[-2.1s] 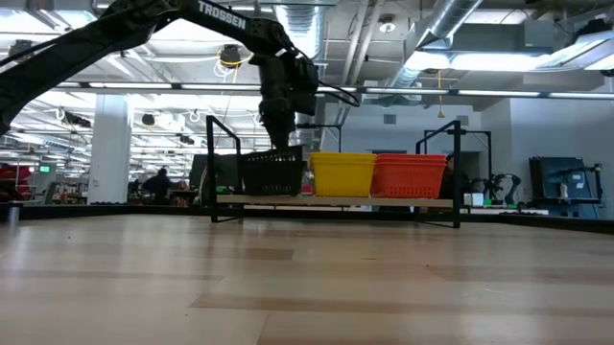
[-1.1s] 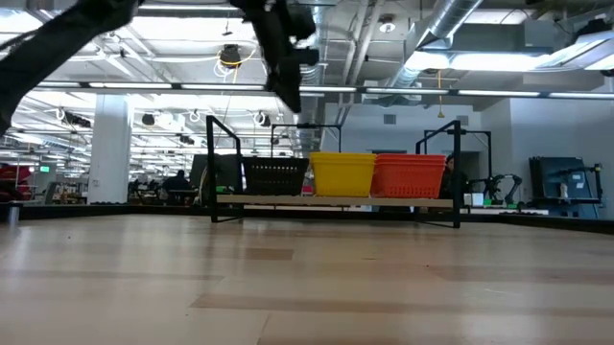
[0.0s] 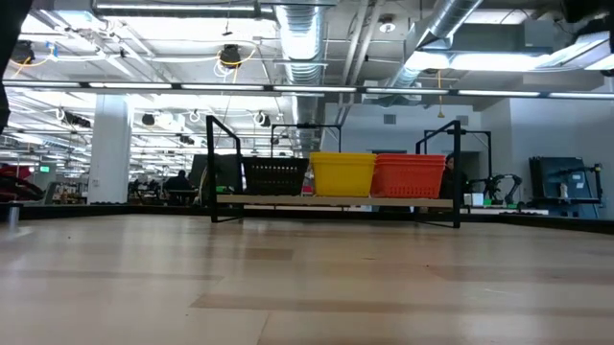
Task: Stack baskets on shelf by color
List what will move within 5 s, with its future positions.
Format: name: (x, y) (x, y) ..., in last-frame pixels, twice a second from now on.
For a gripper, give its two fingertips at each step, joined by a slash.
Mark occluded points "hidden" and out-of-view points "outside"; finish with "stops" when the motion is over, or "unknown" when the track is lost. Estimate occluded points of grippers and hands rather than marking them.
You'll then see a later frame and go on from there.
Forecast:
black slotted basket: hidden hidden hidden hidden hidden hidden hidden (501, 213) (433, 198) (407, 196) (403, 201)
robot's right gripper: outside (583, 79)/(585, 85) outside outside outside outside outside outside (416, 205)/(416, 205) (410, 207)/(410, 207) (409, 206)/(411, 207)

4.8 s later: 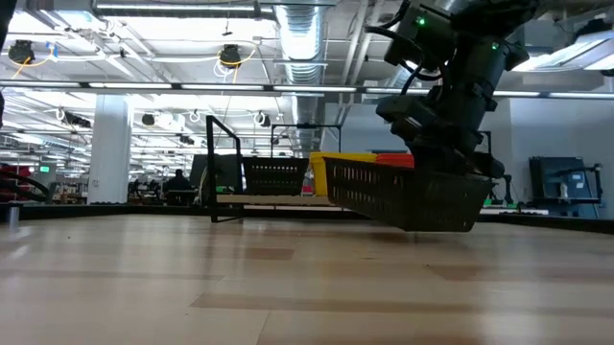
black slotted basket: (408, 195) (395, 212) (371, 211) (371, 211) (371, 211) (371, 211) (371, 211) (371, 211) (361, 187) (358, 210) (358, 210)
robot's left gripper: outside outside outside outside (328, 38)/(326, 31) (342, 86)/(350, 79) (316, 102)/(326, 97) (281, 118)/(295, 113) (301, 179)/(318, 174) (308, 195)/(326, 190) (317, 159)/(334, 153)
robot's right gripper: (410, 207)/(410, 207) (400, 198)/(410, 204) (357, 115)/(369, 128) (463, 94)/(468, 98) (508, 7)/(516, 19) outside outside outside outside stops

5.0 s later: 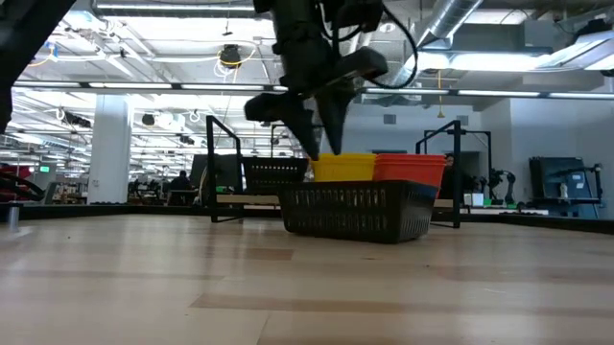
black slotted basket: (358, 210) (358, 210) (360, 210) (363, 211) (374, 210) (388, 209) (362, 159) (309, 77) (278, 74) (261, 123) (275, 131)
robot's left gripper: (317, 159)/(334, 153) (297, 164)/(313, 161) (282, 187)/(296, 186) (299, 197)/(314, 195) (301, 203)/(315, 201) (306, 235)/(312, 234) (344, 125)/(344, 125) (279, 52)/(279, 52) (265, 83)/(265, 83) (268, 131)/(268, 131) (287, 152)/(287, 152)

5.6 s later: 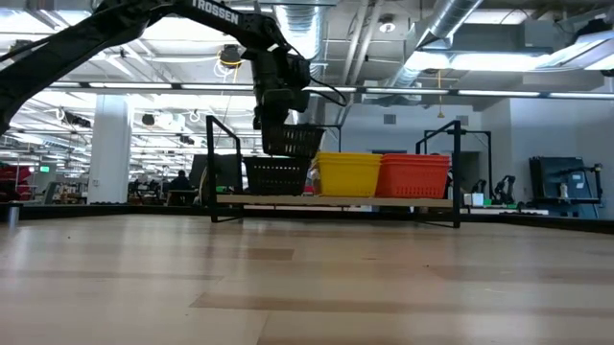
black slotted basket: (293, 141) (287, 140) (286, 140) (277, 155) (272, 167) (275, 170) stops
robot's left gripper: (278, 151)/(278, 151) (269, 152)/(269, 152) (272, 151)/(272, 151) (260, 164)/(260, 164) (260, 172)/(260, 172) (263, 172)/(263, 171) (269, 153)/(272, 152) (283, 120)/(288, 114) (280, 21)/(287, 19) outside outside
robot's right gripper: outside outside outside outside outside outside outside outside outside (492, 40)/(492, 40) (479, 12)/(479, 12)

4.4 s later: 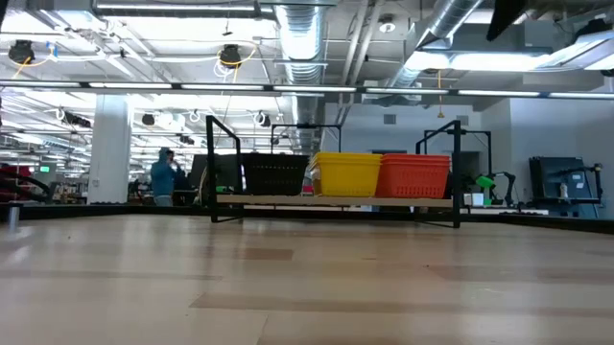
robot's left gripper: outside outside (248, 19)/(248, 19) (268, 122)/(268, 122) (266, 155)/(266, 155) (264, 179)/(264, 179) (261, 191)/(261, 191) (257, 188)/(257, 188) (289, 154)/(289, 154) (308, 97)/(308, 97) outside
robot's right gripper: (486, 40)/(486, 40) (487, 19)/(487, 19) outside outside outside outside outside outside outside outside (396, 36)/(396, 36)

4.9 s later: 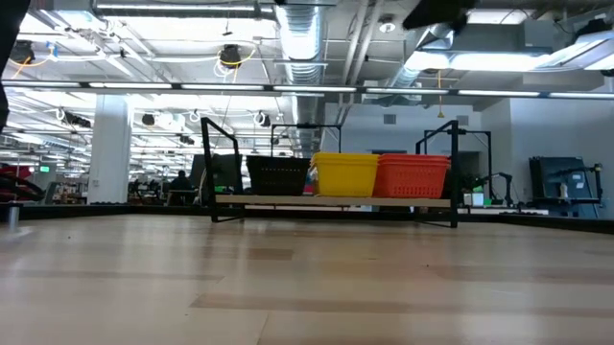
robot's left gripper: (284, 8)/(284, 8) outside outside outside outside outside outside outside outside stops
robot's right gripper: (408, 20)/(408, 20) (338, 40)/(338, 40) (294, 111)/(294, 111) (292, 90)/(292, 90) (279, 138)/(279, 138) (289, 150)/(289, 150) (296, 156)/(296, 156) (288, 150)/(288, 150) (288, 168)/(288, 168) (284, 170)/(284, 170) (279, 163)/(279, 163)

